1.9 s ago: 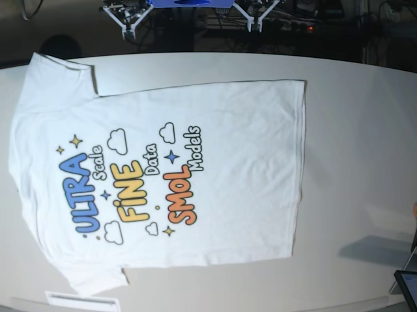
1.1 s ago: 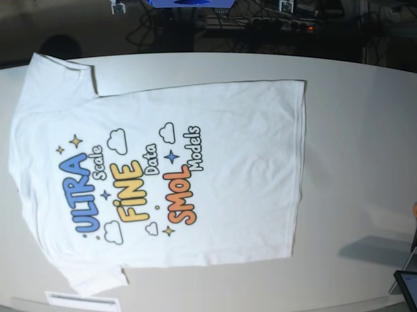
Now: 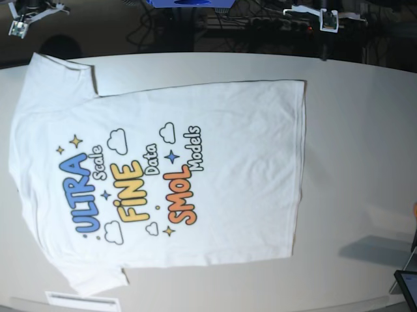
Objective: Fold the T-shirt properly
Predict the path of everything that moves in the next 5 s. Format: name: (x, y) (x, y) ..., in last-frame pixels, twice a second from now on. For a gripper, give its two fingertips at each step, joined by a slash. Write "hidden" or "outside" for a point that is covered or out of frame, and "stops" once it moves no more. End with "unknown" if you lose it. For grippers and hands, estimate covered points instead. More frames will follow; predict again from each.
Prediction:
robot's left gripper: (324, 58)/(324, 58) (329, 99)/(329, 99) (332, 109)/(332, 108) (330, 100)/(330, 100) (329, 99)/(329, 99) (330, 99)/(330, 99) (330, 99)/(330, 99) (330, 99)/(330, 99) (334, 99)/(330, 99) (321, 81)/(307, 84) (308, 83)/(294, 85)
robot's right gripper: (24, 26)/(24, 26) (25, 84)/(25, 84) (2, 78)/outside (12, 81)/outside (32, 91)/(10, 85) (41, 85)/(22, 77) (44, 85)/(25, 79) (45, 80)/(29, 76) (40, 79)/(40, 79) stops

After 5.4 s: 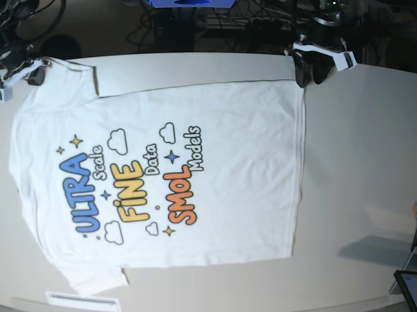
white printed T-shirt: (154, 174) (154, 174) (154, 174) (157, 175) (161, 176) (166, 177) (174, 184) (180, 190) (181, 193) (180, 196) (180, 196)
robot's left gripper: (311, 77)/(297, 81) (306, 89)/(293, 92) (287, 93)/(285, 93) (291, 86)/(290, 86) (302, 96)/(302, 97) (316, 107)/(315, 107) (319, 113)/(319, 113) (334, 126)/(333, 127) (340, 141)/(339, 141) (336, 148)/(335, 148) (330, 157)/(330, 157)
robot's right gripper: (41, 79)/(41, 79) (41, 79)/(41, 79) (41, 79)/(41, 79) (47, 78)/(47, 78) (39, 86)/(38, 86) (25, 117)/(24, 117) (37, 137)/(36, 138) (41, 144)/(40, 144) (48, 157)/(48, 158) (50, 159)/(49, 160) (61, 162)/(60, 162)

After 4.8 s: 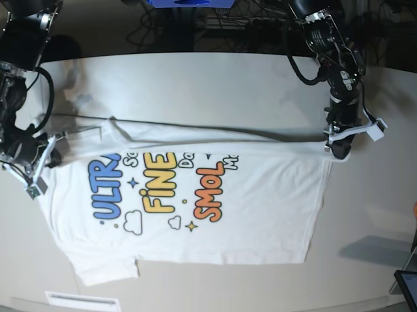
white printed T-shirt: (180, 196) (179, 197) (178, 197) (177, 198) (177, 198) (177, 198) (177, 198) (177, 198) (176, 196) (169, 186) (164, 171)
robot's left gripper: (335, 156)/(334, 157) (326, 167)/(326, 168) (323, 171)/(323, 172) (338, 184)/(334, 192) (345, 186)/(338, 191) (351, 161)/(351, 161) (336, 166)/(335, 166) (323, 161)/(311, 162) (320, 163)/(308, 164) (317, 135)/(304, 136) (312, 117)/(300, 117)
robot's right gripper: (58, 162)/(57, 163) (64, 164)/(63, 164) (67, 168)/(66, 168) (73, 184)/(60, 188) (65, 174)/(49, 184) (74, 156)/(74, 157) (64, 144)/(63, 144) (64, 145)/(64, 145) (64, 144)/(63, 144) (50, 135)/(49, 135) (40, 122)/(39, 122)

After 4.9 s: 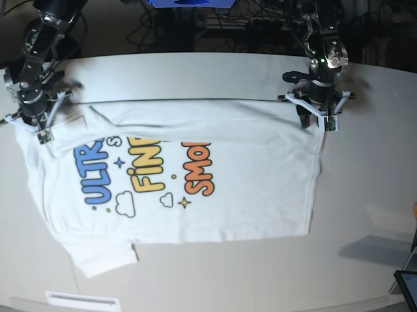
white printed T-shirt: (166, 174) (158, 159) (155, 150) (154, 147) stops
robot's left gripper: (312, 117)/(300, 118) (310, 102)/(297, 102) (310, 94)/(297, 94) (311, 93)/(298, 93) (326, 101)/(313, 101) (339, 147)/(326, 150) (364, 176)/(351, 178) (347, 188)/(335, 189) (349, 192)/(337, 193) (351, 186)/(339, 187) (356, 177)/(344, 177)
robot's right gripper: (43, 124)/(42, 124) (30, 110)/(30, 110) (24, 98)/(24, 98) (23, 101)/(22, 101) (9, 115)/(9, 115) (17, 158)/(11, 161) (40, 196)/(22, 202) (47, 213)/(23, 218) (41, 233)/(18, 231) (56, 218)/(34, 216) (59, 219)/(37, 216)

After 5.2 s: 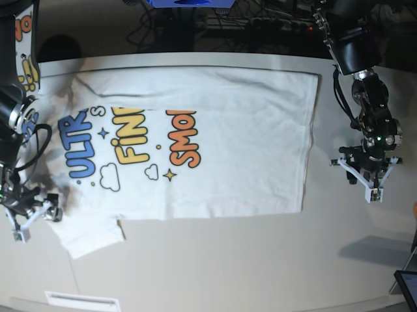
white printed T-shirt: (154, 146) (154, 146) (154, 146) (154, 148) (154, 149) (160, 150) (185, 148) (192, 147) stops
robot's left gripper: (359, 177)/(347, 177) (330, 201)/(323, 201) (279, 156)/(279, 156) (289, 139)/(289, 139) (303, 142)/(303, 142) (307, 143)/(307, 143) (333, 134)/(333, 134) (366, 167)/(351, 167) (386, 159)/(370, 161) (389, 153)/(373, 155) (388, 149)/(372, 150)
robot's right gripper: (58, 220)/(35, 216) (29, 240)/(18, 240) (27, 207)/(26, 207) (26, 201)/(25, 202) (26, 201)/(26, 201) (27, 201)/(26, 201) (27, 207)/(26, 207) (76, 220)/(57, 227) (79, 221)/(55, 220) (70, 227)/(50, 221) (76, 220)/(55, 217)

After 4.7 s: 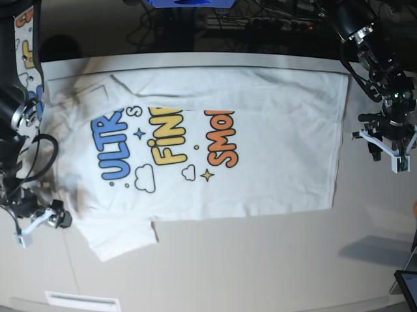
robot's left gripper: (388, 152)/(373, 154) (388, 149)/(373, 150) (390, 150)/(375, 151) (390, 150)/(375, 151) (389, 164)/(374, 167) (374, 190)/(346, 203) (344, 202)/(315, 212) (342, 200)/(315, 214) (330, 204)/(300, 215) (317, 206)/(306, 210) (314, 203)/(313, 204)
robot's right gripper: (68, 225)/(48, 219) (77, 224)/(56, 219) (75, 223)/(54, 217) (85, 221)/(65, 214) (87, 218)/(76, 215) (85, 214)/(83, 214) (85, 214)/(83, 214) (83, 214)/(82, 213) (82, 213)/(80, 213) stops

